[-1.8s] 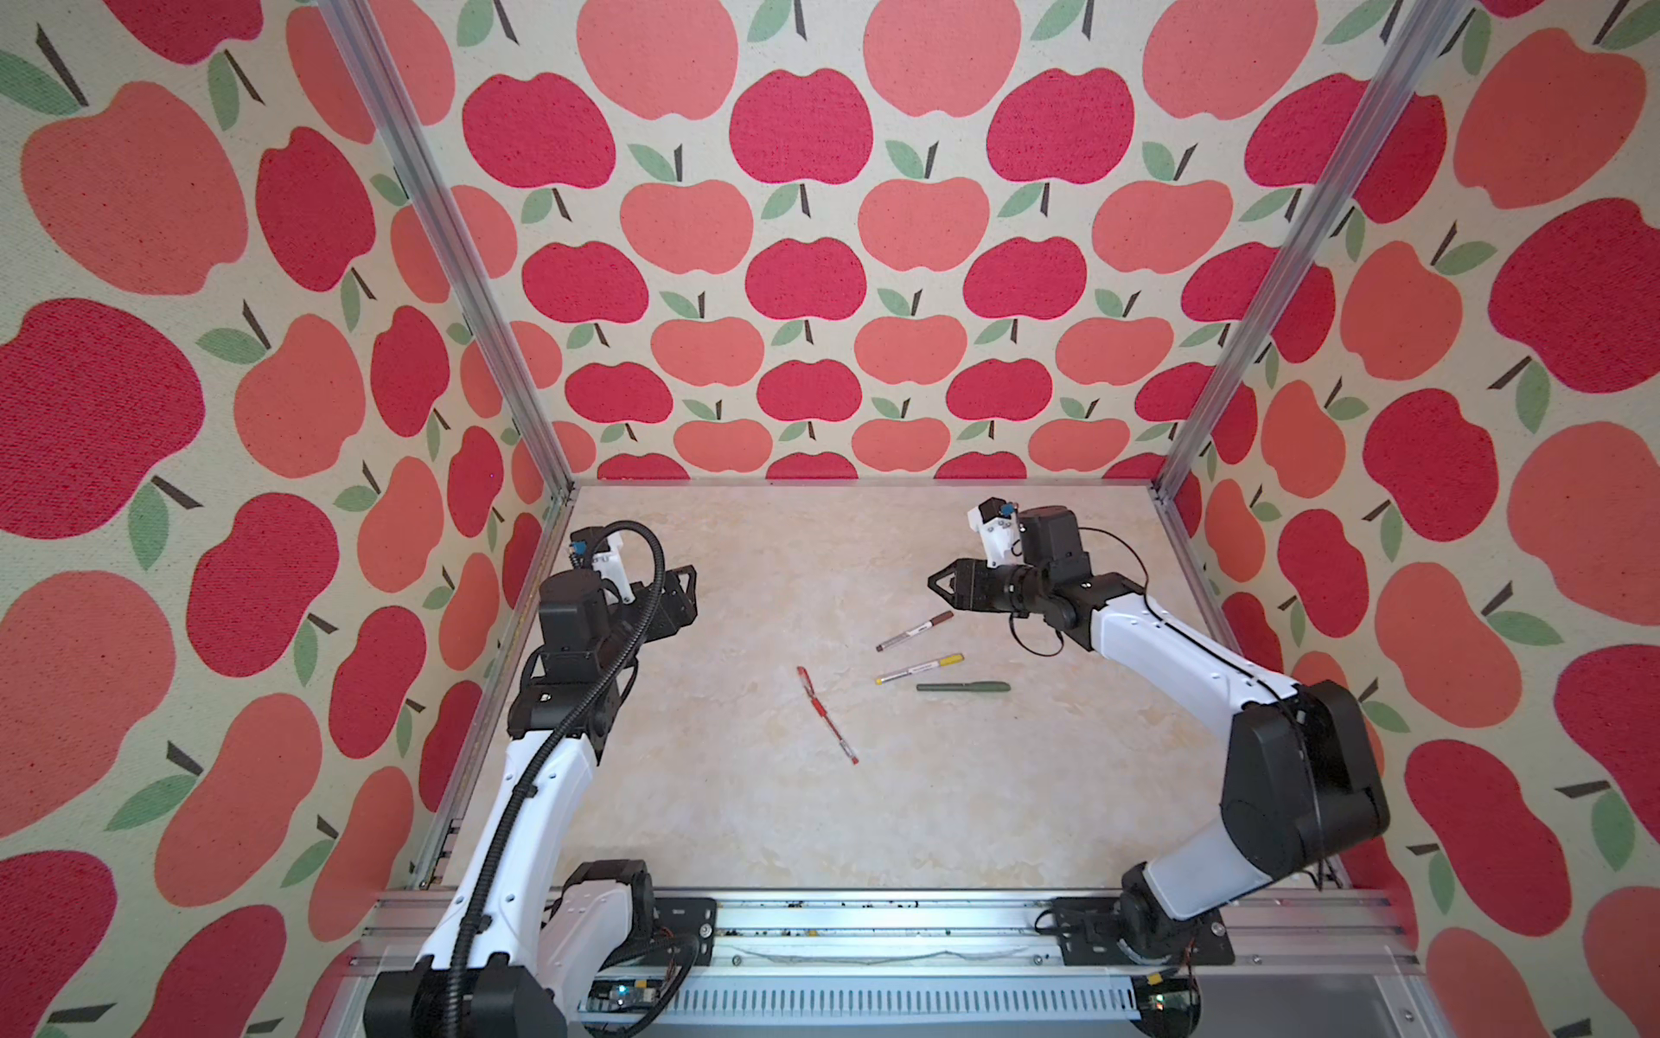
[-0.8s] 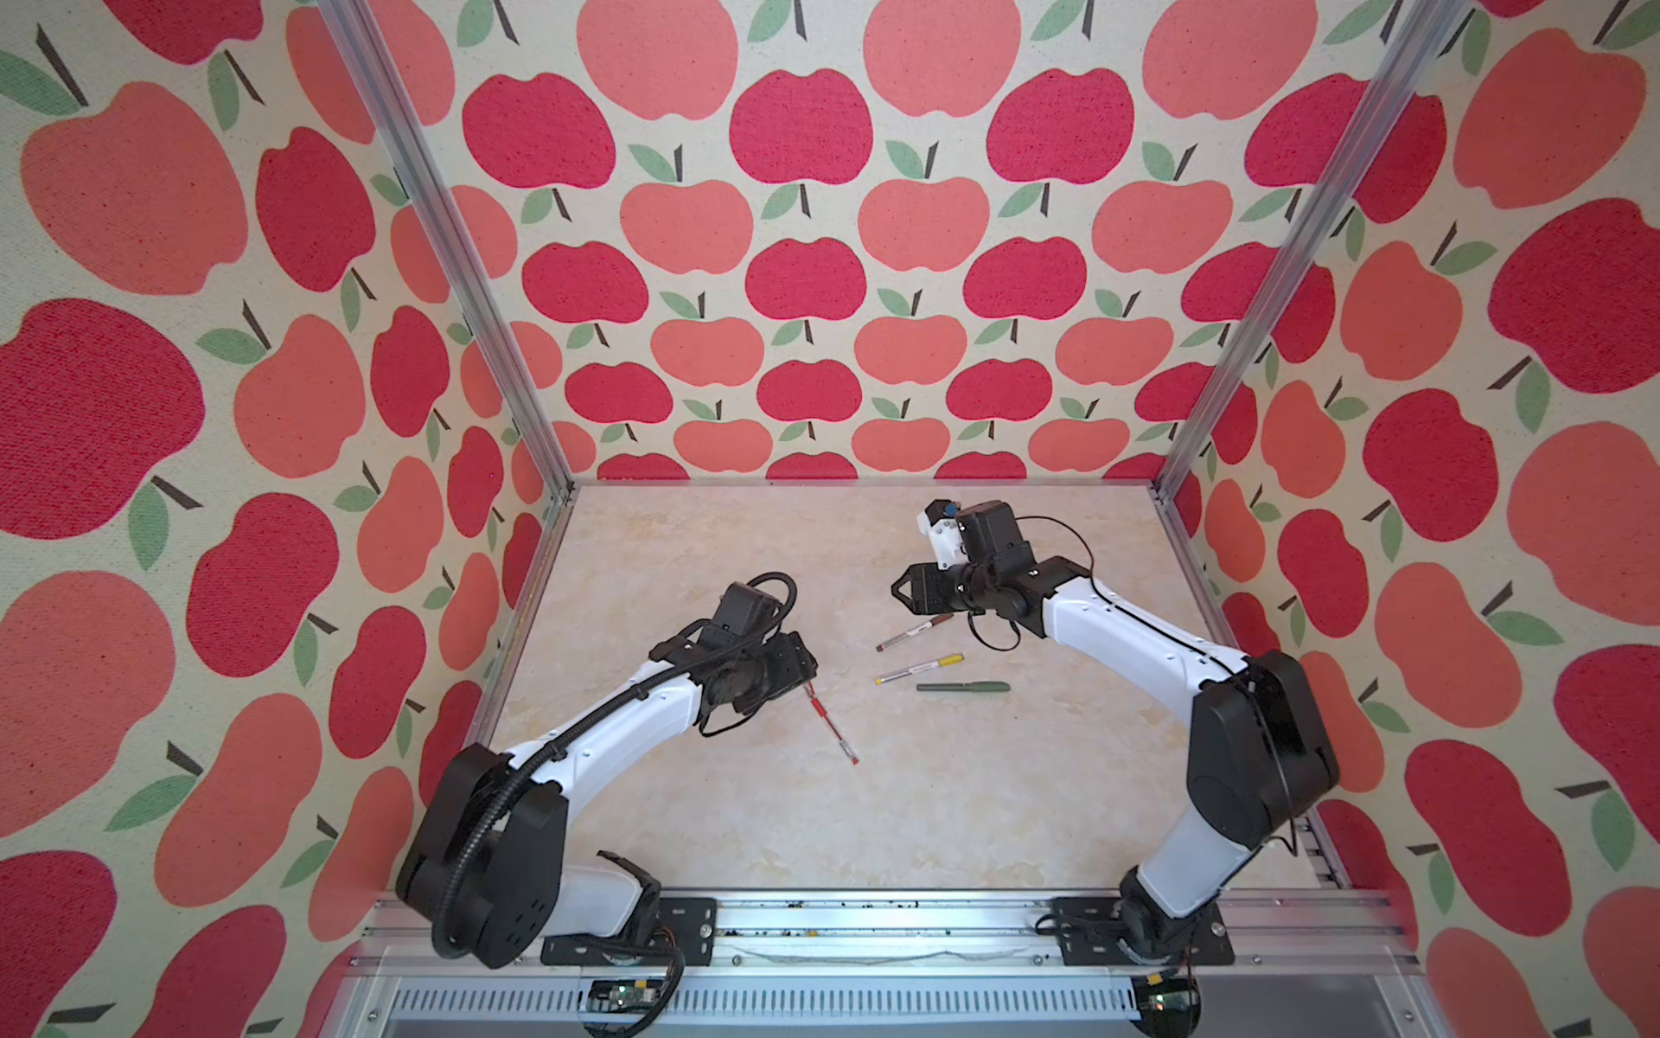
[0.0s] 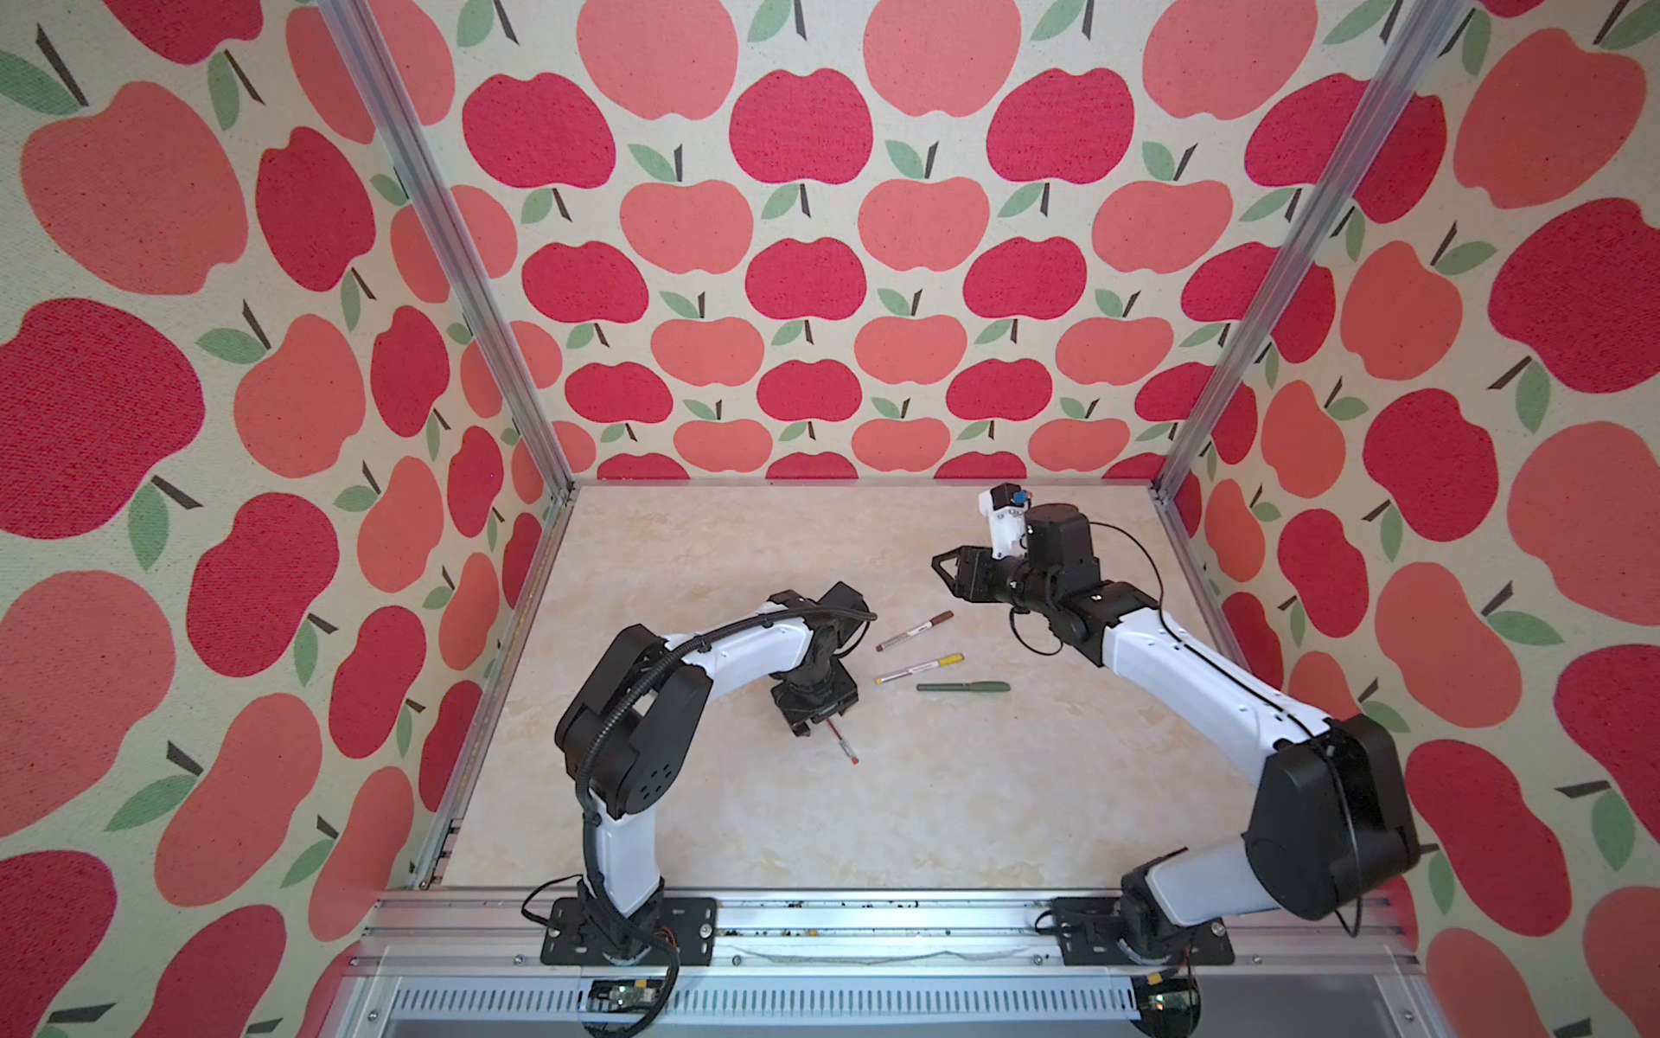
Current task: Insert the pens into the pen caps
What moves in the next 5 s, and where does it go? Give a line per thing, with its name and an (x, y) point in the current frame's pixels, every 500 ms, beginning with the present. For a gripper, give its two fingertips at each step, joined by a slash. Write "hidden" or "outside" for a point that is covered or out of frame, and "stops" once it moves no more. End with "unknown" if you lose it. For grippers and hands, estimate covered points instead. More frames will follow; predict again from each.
red pen: (833, 727) (827, 729) (827, 729) (823, 714) (754, 702) (736, 713) (747, 707) (757, 702) stops
left gripper: (801, 734)/(843, 711) (817, 727)/(830, 721) (817, 727)/(830, 721) (821, 705)/(823, 698) (759, 700)/(754, 692) (741, 713)/(736, 705) (752, 707)/(747, 700) (762, 701)/(757, 693) stops
right gripper: (931, 563)/(939, 553) (931, 561)/(939, 550) (934, 558)/(942, 548) (914, 547)/(922, 537) (821, 613)/(826, 597) (797, 686)/(781, 663) (798, 689)/(785, 670) (799, 666)/(793, 649) (799, 634)/(802, 618) (805, 673)/(796, 656) (809, 690)/(799, 674)

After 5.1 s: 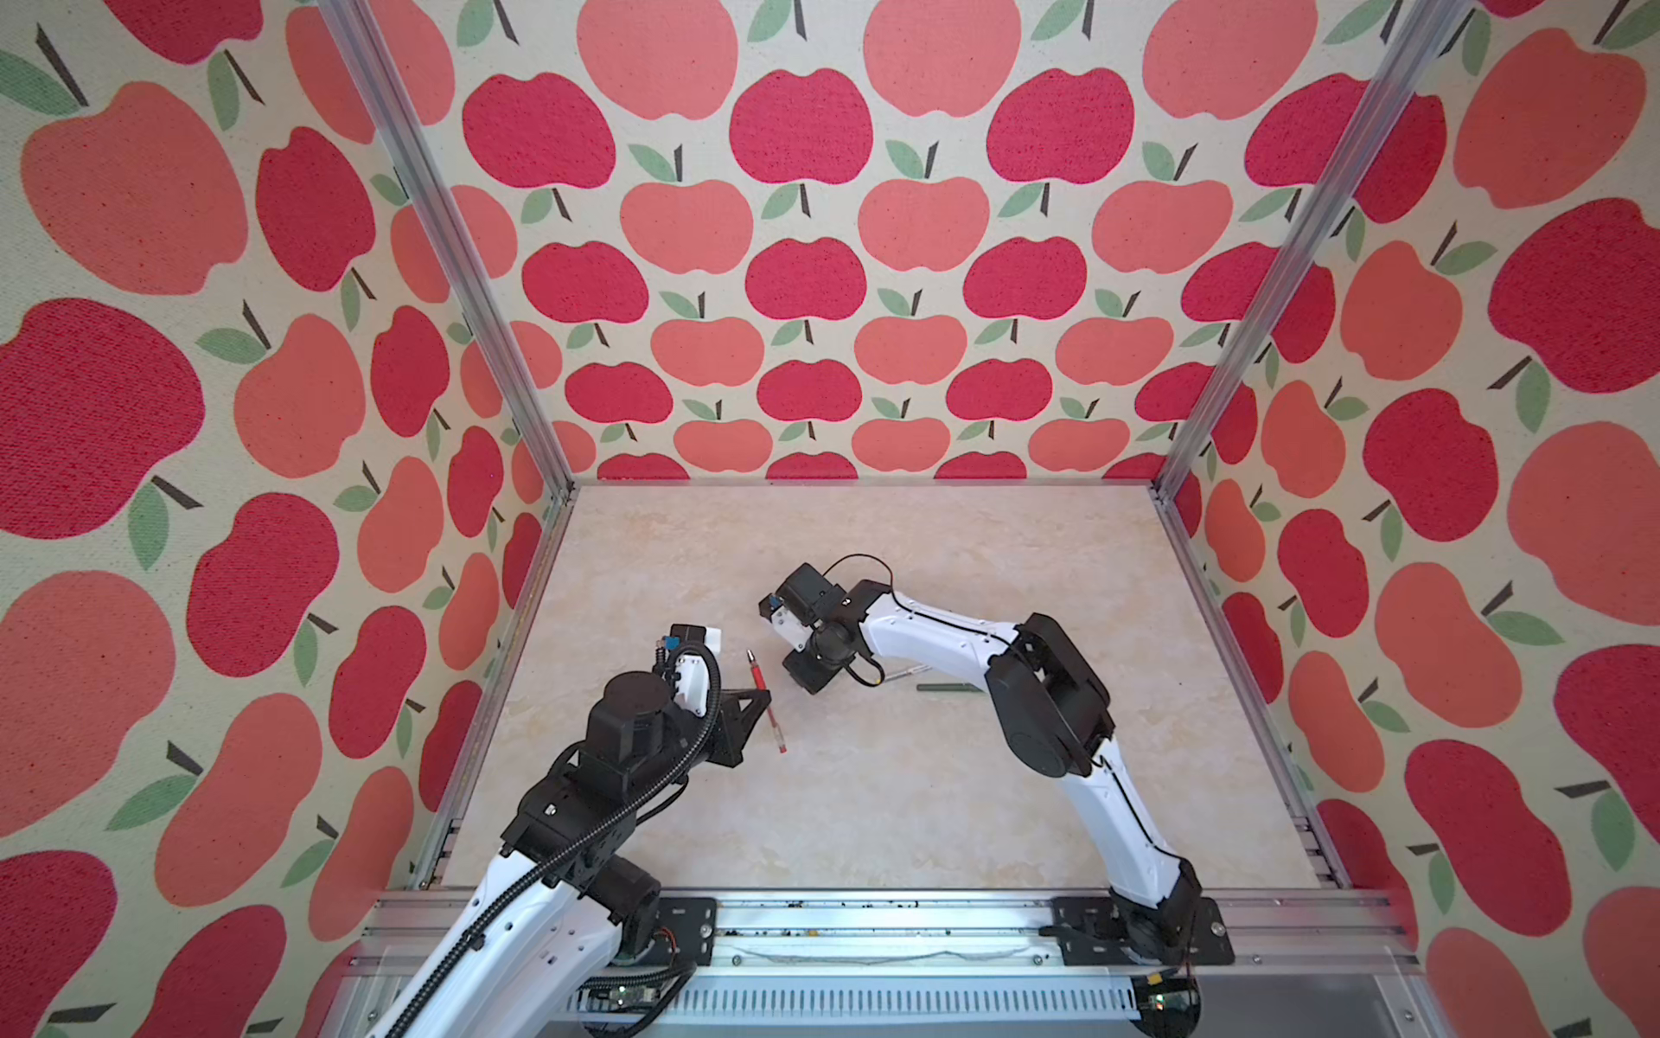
red pen: (765, 701) (774, 697) (809, 689) (827, 672) (760, 659) (737, 677) (734, 681) (734, 682) (738, 681) (746, 678) (778, 668)
red pen cap: hidden hidden (848, 596) (811, 629) (794, 649) (794, 649) hidden hidden hidden hidden (840, 552)
left gripper: (770, 698)/(765, 690) (782, 694)/(777, 686) (814, 685)/(809, 677) (832, 669)/(827, 661) (765, 654)/(760, 646) (742, 674)/(737, 666) (738, 678)/(733, 670) (737, 679)/(732, 671) (741, 679)/(735, 671) (751, 676)/(746, 668) (781, 665)/(776, 657)
right gripper: (809, 690)/(801, 675) (817, 664)/(815, 657) (847, 577)/(849, 569) (837, 557)/(840, 551) (820, 555)/(825, 545) (794, 616)/(785, 600) (783, 631)/(769, 619) (783, 645)/(771, 634) (787, 650)/(779, 641) (797, 642)/(793, 633) (838, 557)/(840, 549)

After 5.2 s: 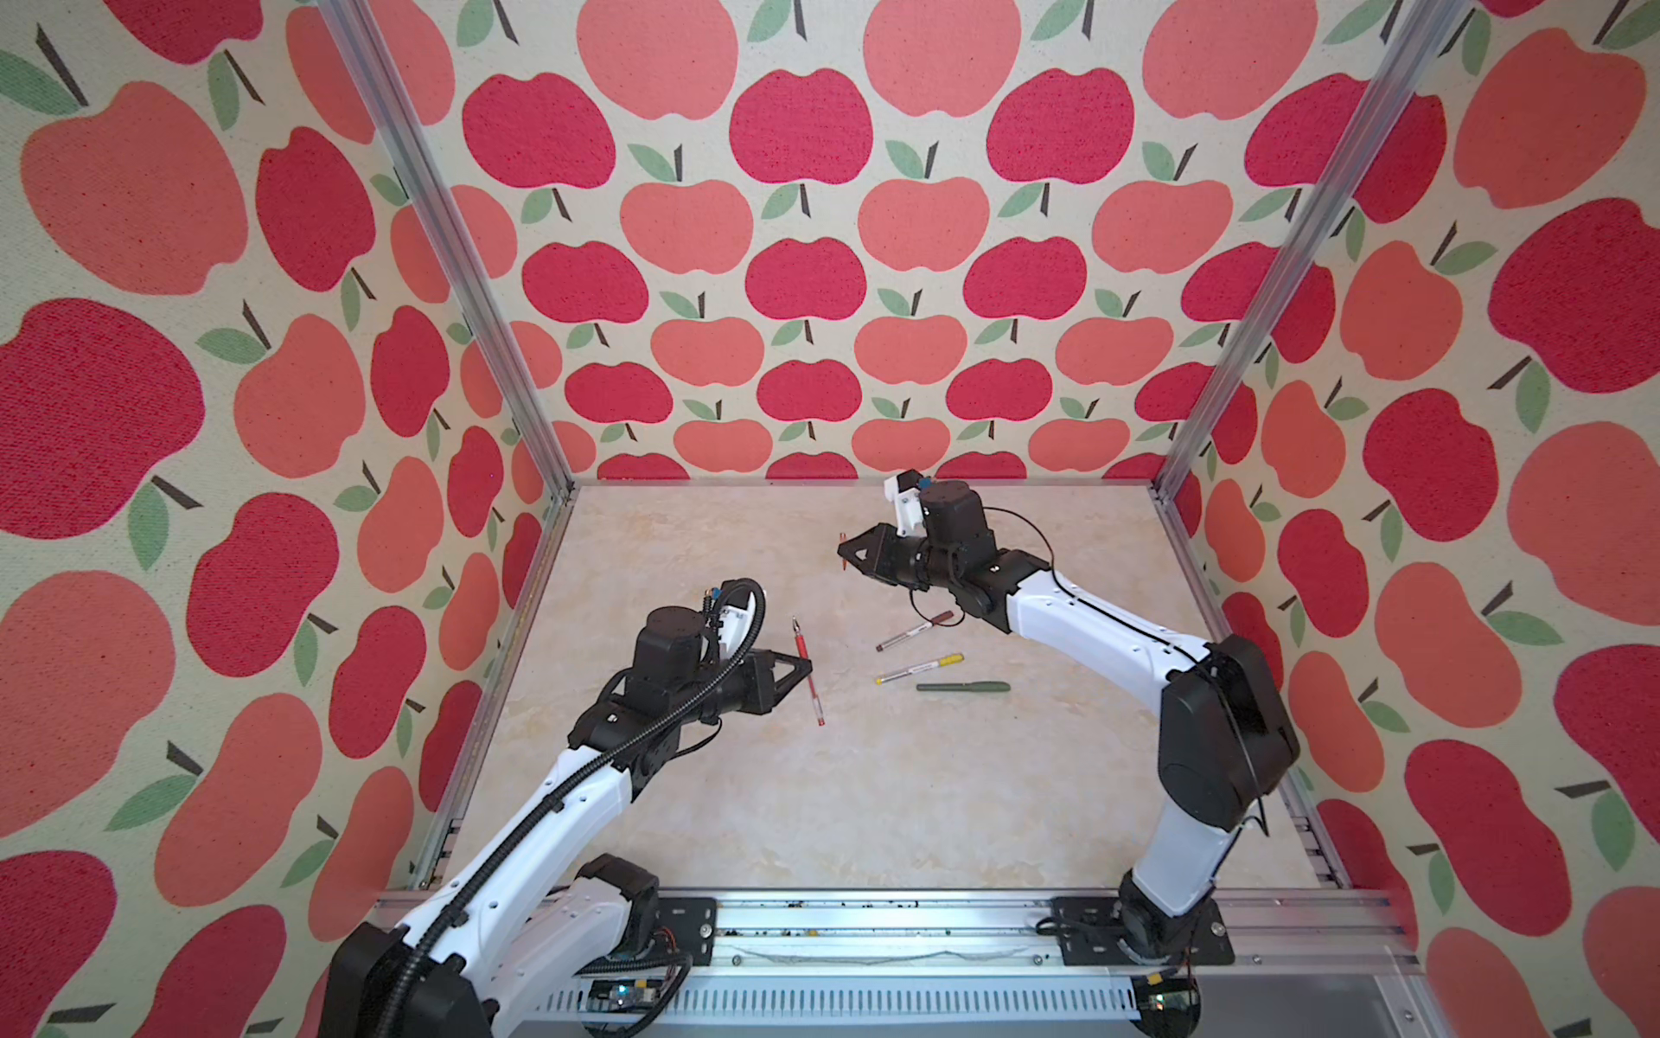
red pen: (809, 672) (835, 649) (840, 644) stops
red pen cap: (840, 550) (827, 566) (823, 566) (822, 571) stops
left gripper: (812, 667)/(807, 659) (838, 644)/(833, 636) (845, 639)/(840, 631) stops
right gripper: (838, 550)/(840, 545) (825, 568)/(827, 563) (820, 571)/(823, 563) (820, 573)/(822, 568) stops

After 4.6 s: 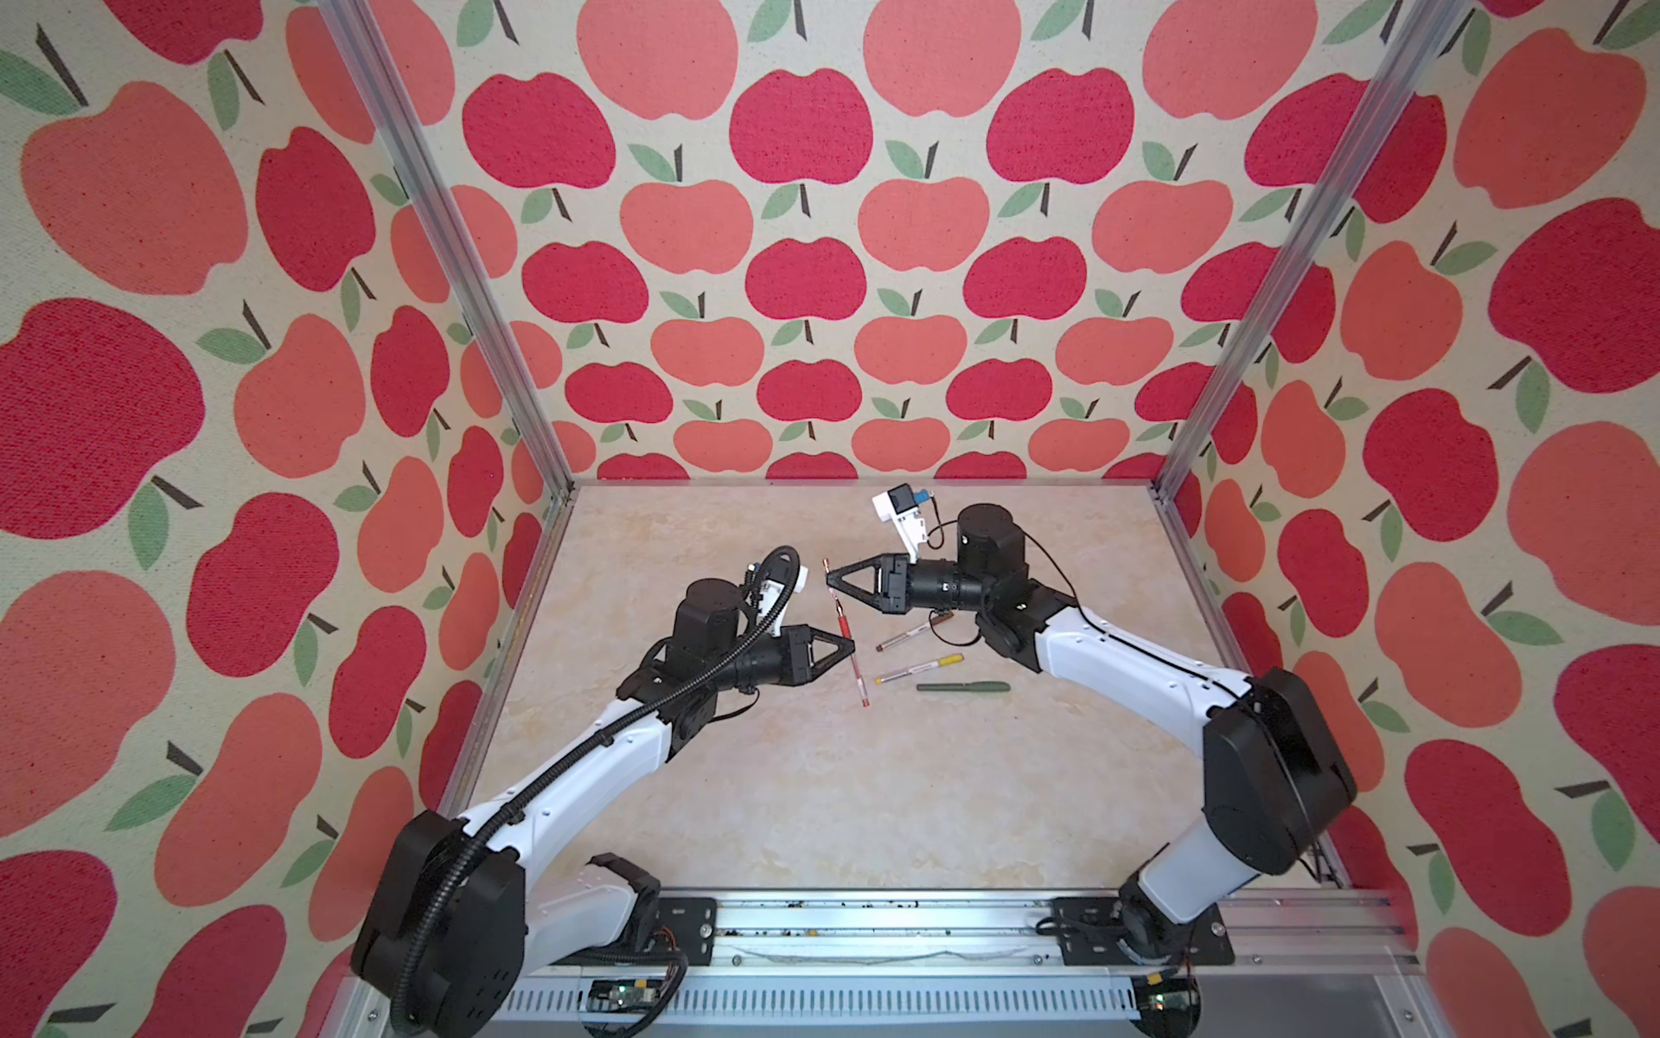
red pen: (851, 651) (851, 651) (851, 651) (851, 650) (851, 649) (851, 654) (856, 661) (854, 676) (841, 668) (862, 704) (896, 767)
red pen cap: (827, 576) (830, 579) (832, 583) (832, 586) (830, 588) (835, 594) (842, 606) (840, 624) (828, 618) (866, 660) (927, 732)
left gripper: (856, 646)/(851, 638) (856, 646)/(851, 638) (856, 646)/(851, 638) (855, 646)/(850, 638) (854, 646)/(848, 638) (856, 649)/(851, 641) (858, 656)/(853, 648) (856, 671)/(851, 663) (845, 663)/(840, 655) (864, 701)/(860, 694) (898, 767)/(894, 758)
right gripper: (825, 581)/(827, 573) (827, 583)/(830, 577) (829, 586)/(832, 580) (829, 589)/(832, 583) (828, 593)/(830, 586) (832, 599)/(835, 591) (840, 612)/(842, 604) (838, 627)/(840, 622) (861, 612)/(868, 601) (934, 591)/(940, 579) (1019, 576)/(1025, 565)

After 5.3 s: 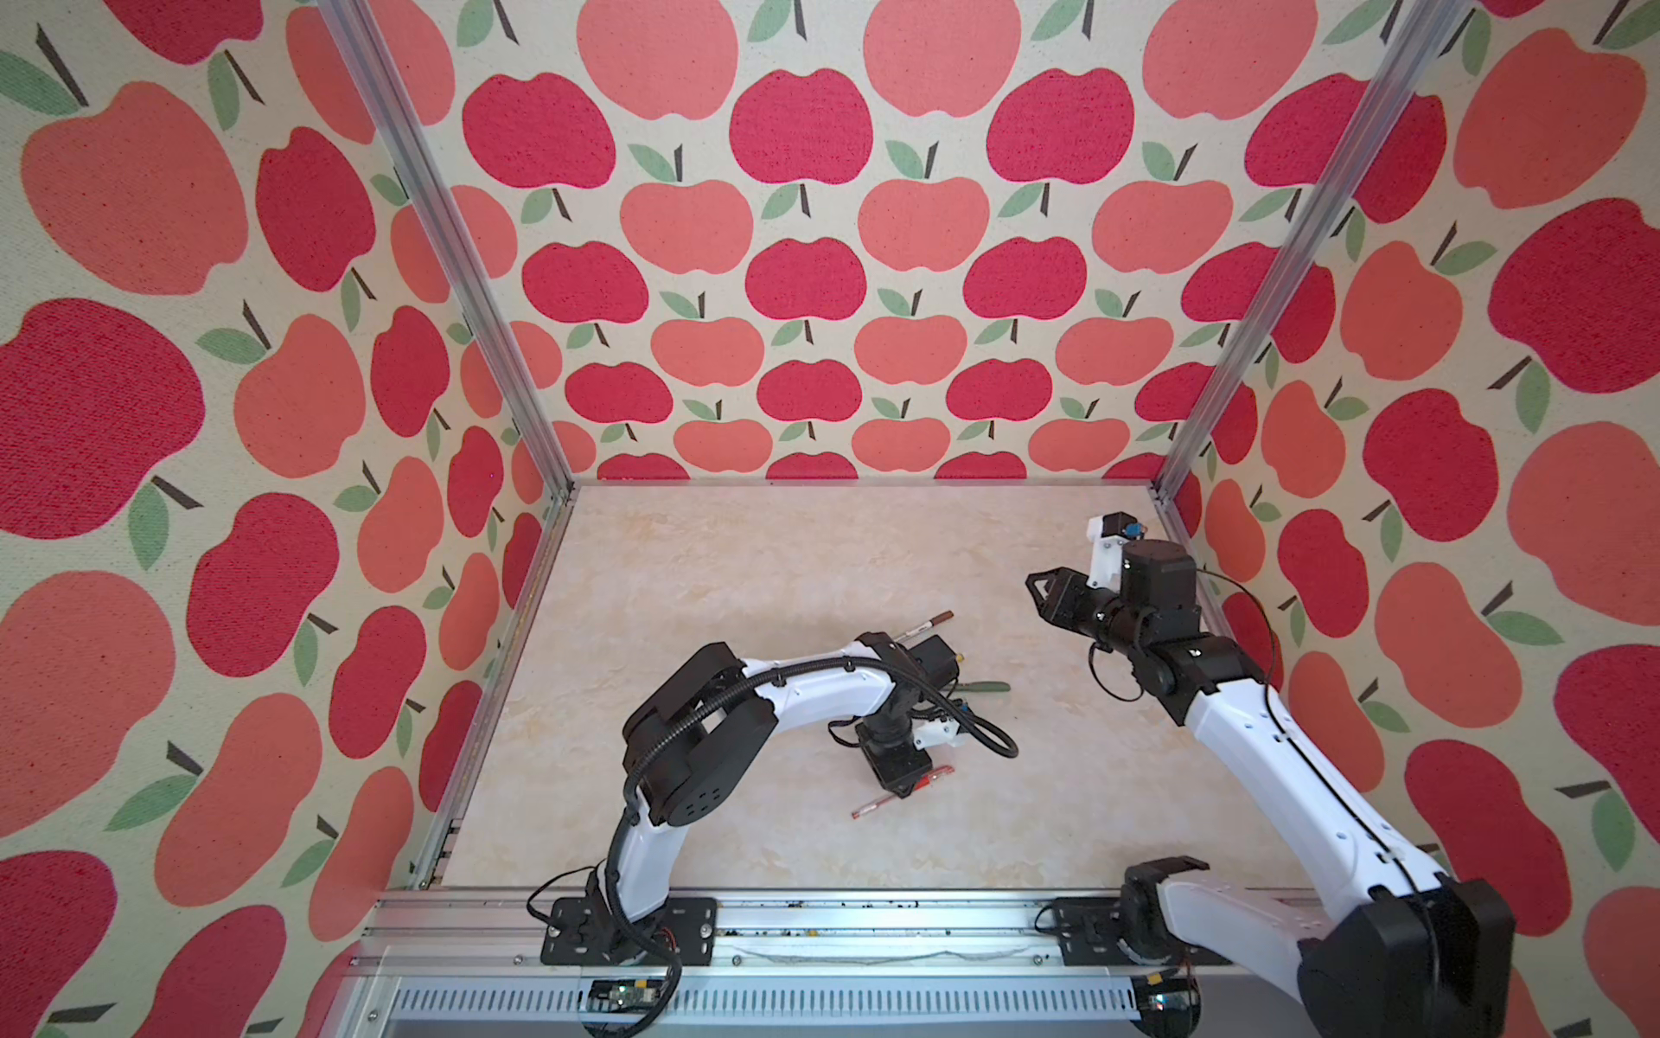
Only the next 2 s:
left gripper: (908, 794)/(900, 784) (853, 752)/(841, 734) (711, 627)/(700, 615) (682, 620)/(647, 617) (668, 615)/(595, 632)
right gripper: (1027, 584)/(1035, 571) (1038, 596)/(1045, 583) (1064, 621)/(1069, 608) (1069, 608)/(1111, 610) (1067, 631)/(1131, 634)

